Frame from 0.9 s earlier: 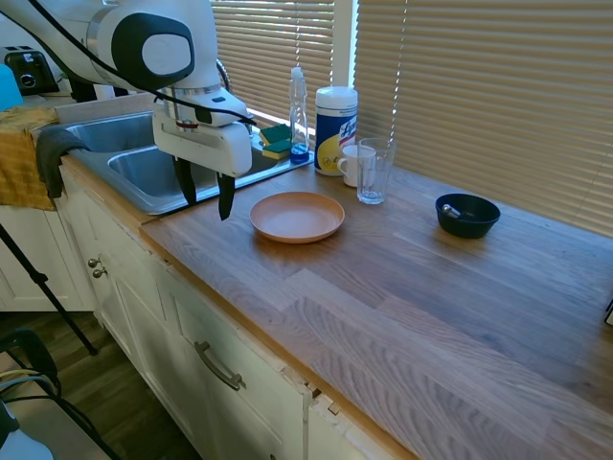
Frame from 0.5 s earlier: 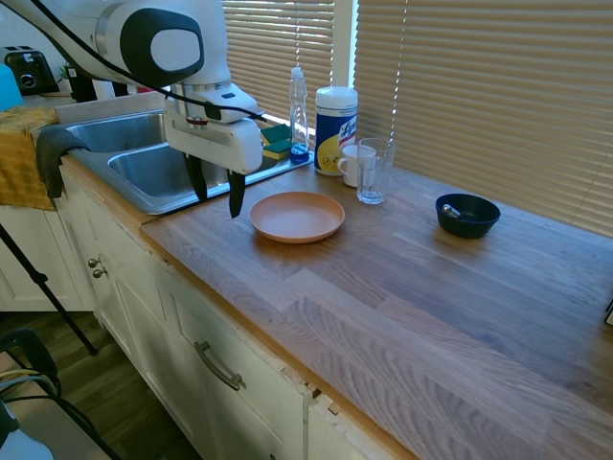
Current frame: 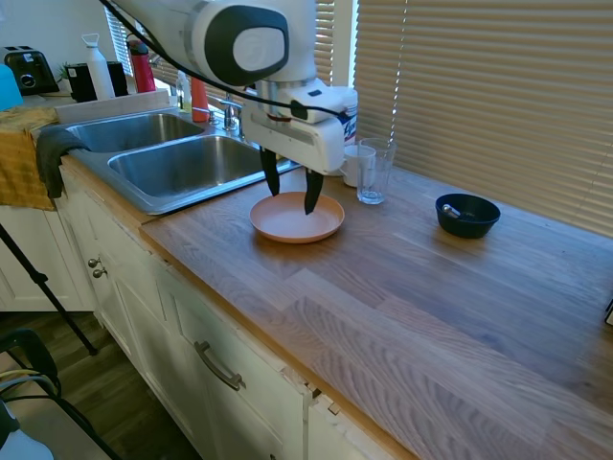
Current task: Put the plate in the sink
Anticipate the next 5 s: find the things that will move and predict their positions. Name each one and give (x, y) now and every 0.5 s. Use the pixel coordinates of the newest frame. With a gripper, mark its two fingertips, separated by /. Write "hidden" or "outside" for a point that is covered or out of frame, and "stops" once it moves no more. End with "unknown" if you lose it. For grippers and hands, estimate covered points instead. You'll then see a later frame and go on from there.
peach plate: (297, 217) (297, 217) (297, 217) (293, 215) (288, 213) (282, 207) (272, 193) (238, 158) (203, 154) (188, 172) hidden
gripper: (309, 209)/(278, 192) (346, 229)/(316, 208) (341, 238)/(311, 216) (332, 237)/(307, 217) (326, 232)/(314, 222) (318, 224)/(318, 224) (309, 208)/(309, 208) (275, 163)/(275, 163) (232, 145)/(232, 145) (214, 167)/(214, 167) (223, 186)/(223, 186)

